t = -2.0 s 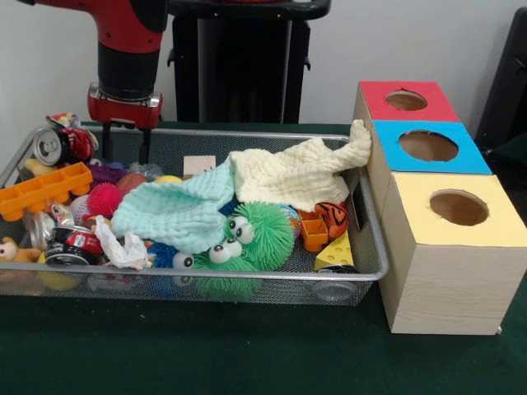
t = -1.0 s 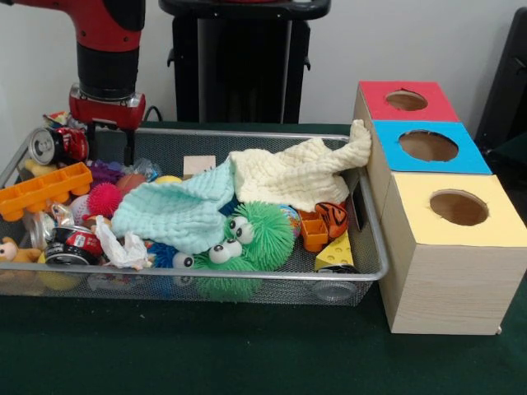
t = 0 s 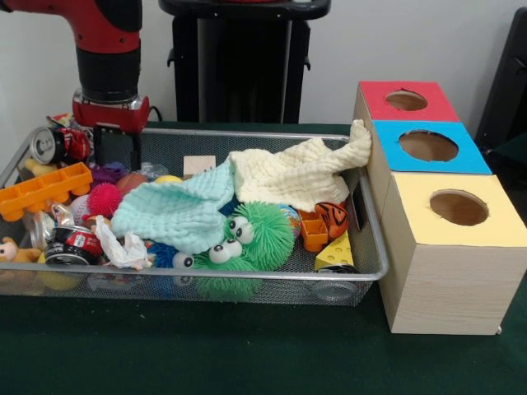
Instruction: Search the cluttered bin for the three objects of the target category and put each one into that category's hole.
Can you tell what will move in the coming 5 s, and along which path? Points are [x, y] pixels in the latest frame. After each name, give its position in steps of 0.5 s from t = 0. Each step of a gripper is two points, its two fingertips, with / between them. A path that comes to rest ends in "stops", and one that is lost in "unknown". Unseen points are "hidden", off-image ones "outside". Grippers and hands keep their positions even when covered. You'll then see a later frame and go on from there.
gripper: [128, 169]/[102, 166] [128, 171]/[102, 169] [135, 173]/[110, 170] [152, 169]/[127, 168] [161, 167]/[136, 166] [162, 168]/[137, 166] [169, 169]/[143, 168] [174, 169]/[149, 168] [173, 169]/[148, 168] [168, 169]/[142, 168] [160, 171]/[134, 169]

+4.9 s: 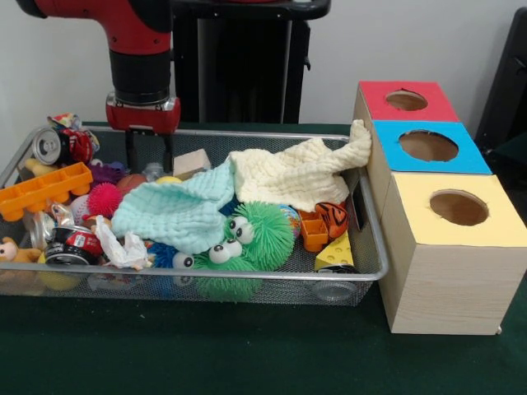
crushed clear plastic bottle: [156, 174] [156, 175] [156, 175] [156, 175] [156, 175] [156, 175] [153, 175] [143, 170] [131, 161] [126, 152] [129, 142]
gripper: [160, 170]/[134, 169] [165, 172]/[139, 170] [164, 172]/[139, 170] [164, 172]/[139, 170] [164, 172]/[139, 170] [156, 171]/[145, 170] [154, 171]/[143, 170] [139, 161]/[128, 160] [127, 152]/[115, 150] [121, 145]/[109, 143] [127, 130]/[115, 128]

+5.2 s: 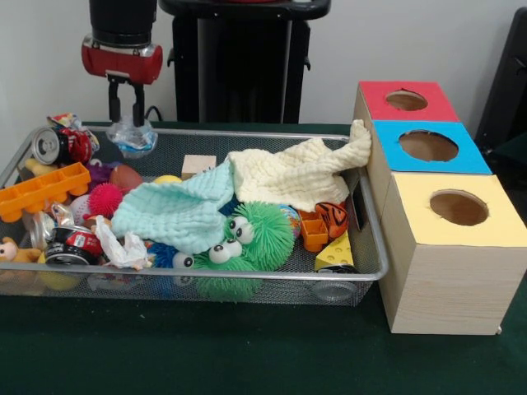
crushed clear plastic bottle: [132, 137] [140, 125] [150, 115] [167, 109] [180, 107] [198, 105] [223, 104] [271, 164] [282, 179] stops
gripper: [128, 124]/[116, 122] [136, 109]/[125, 107] [146, 99]/[134, 97] [163, 94]/[150, 92] [174, 90]/[161, 88] [196, 90]/[183, 88] [219, 85]/[209, 84] [240, 80]/[240, 80] [265, 77]/[265, 77] [266, 77]/[266, 77] [260, 77]/[260, 77]

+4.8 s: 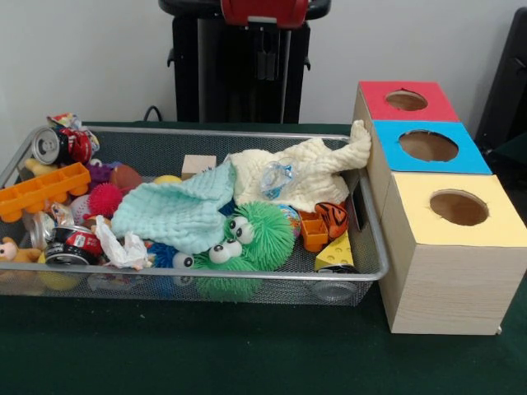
gripper: [262, 77]/[262, 77] [258, 78]/[258, 78] [257, 86]/[257, 86] [251, 109]/[251, 109] [260, 114]/[232, 112] [255, 107]/[227, 105] [247, 90]/[218, 86] [240, 88]/[209, 84] [257, 99]/[225, 95] [266, 114]/[234, 111] [264, 129]/[233, 126]

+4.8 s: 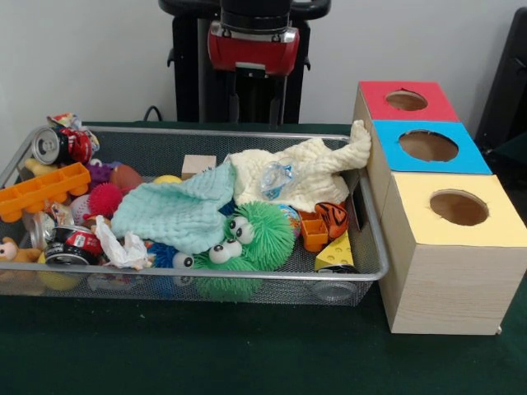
gripper: [265, 124]/[233, 121] [262, 135]/[232, 132] [262, 141]/[232, 138] [270, 140]/[240, 137] [271, 141]/[241, 137] [267, 148]/[238, 144] [268, 151]/[238, 147] [272, 152]/[242, 148] [273, 150]/[243, 146] [275, 145]/[244, 140] [281, 142]/[249, 138]

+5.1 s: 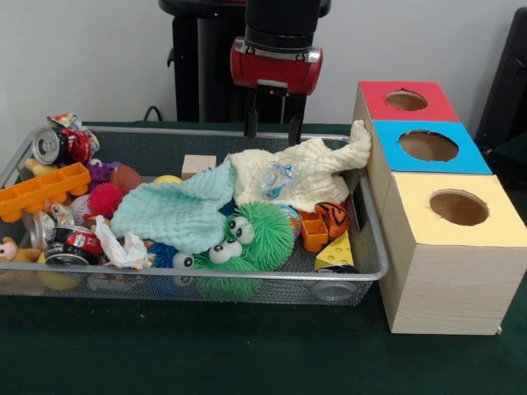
gripper: [282, 142]/[251, 138] [290, 141]/[258, 137] [285, 147]/[252, 142] [281, 151]/[248, 146] [278, 161]/[245, 156] [276, 168]/[245, 163] [281, 168]/[250, 163] [282, 171]/[251, 165] [282, 182]/[250, 177] [283, 185]/[252, 180] [285, 174]/[255, 169]

